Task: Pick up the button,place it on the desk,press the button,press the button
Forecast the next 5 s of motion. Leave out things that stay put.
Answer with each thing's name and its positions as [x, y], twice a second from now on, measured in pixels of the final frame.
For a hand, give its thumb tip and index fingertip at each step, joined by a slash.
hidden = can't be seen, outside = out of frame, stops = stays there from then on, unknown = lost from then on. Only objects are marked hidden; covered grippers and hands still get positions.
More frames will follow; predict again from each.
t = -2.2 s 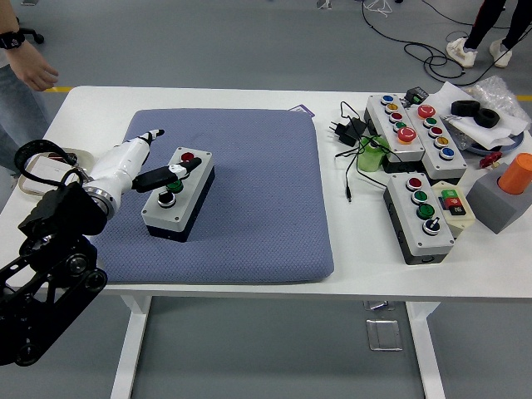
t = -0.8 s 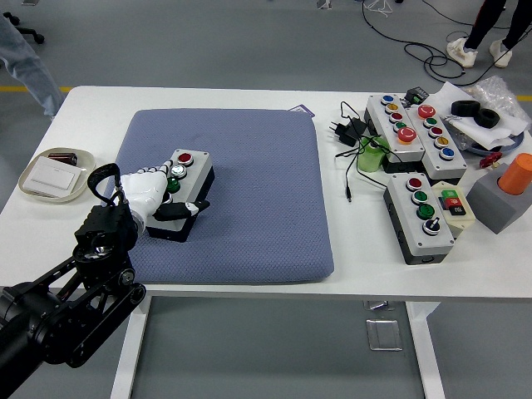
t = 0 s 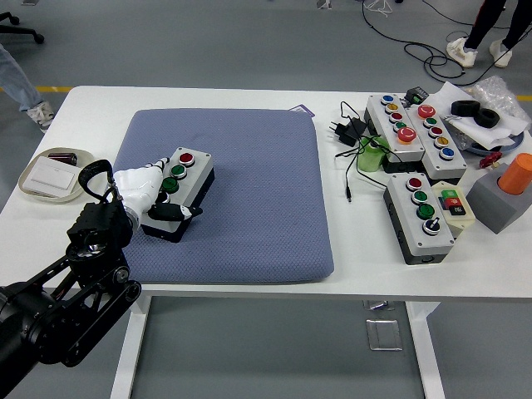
grey push-button control box: [176, 194] [176, 197] [201, 184] [218, 191] [230, 204] [227, 202] [224, 206] stops
white five-fingered robot hand: [200, 211]/[168, 161] [186, 217]/[166, 168] [203, 207]/[193, 155] [212, 215]/[219, 162] [218, 228]/[243, 176] [214, 225]/[241, 174] [209, 227]/[237, 178] [202, 228]/[231, 174] [206, 216]/[232, 152] [214, 204]/[240, 147] [209, 210]/[242, 175]

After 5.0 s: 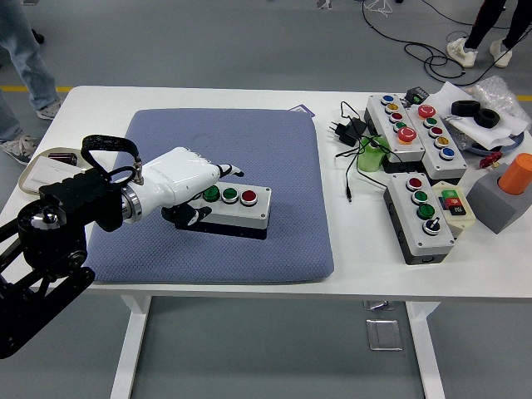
white five-fingered robot hand: [209, 210]/[242, 175] [197, 228]/[218, 195] [201, 216]/[216, 190] [204, 214]/[223, 189] [213, 209]/[237, 186] [223, 209]/[245, 189] [222, 216]/[236, 196] [215, 197]/[230, 173] [182, 101]/[186, 63] [133, 30]/[96, 1] [100, 70]/[104, 68]

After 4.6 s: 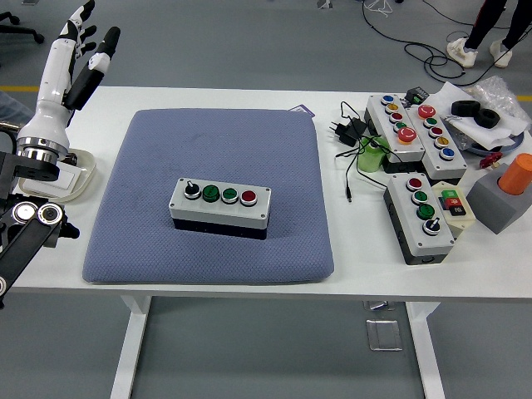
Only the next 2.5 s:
white five-fingered robot hand: [116, 30]/[91, 3] [96, 80]/[107, 84] [101, 85]/[116, 91] [99, 87]/[118, 95] [92, 83]/[112, 90] [91, 78]/[111, 85]

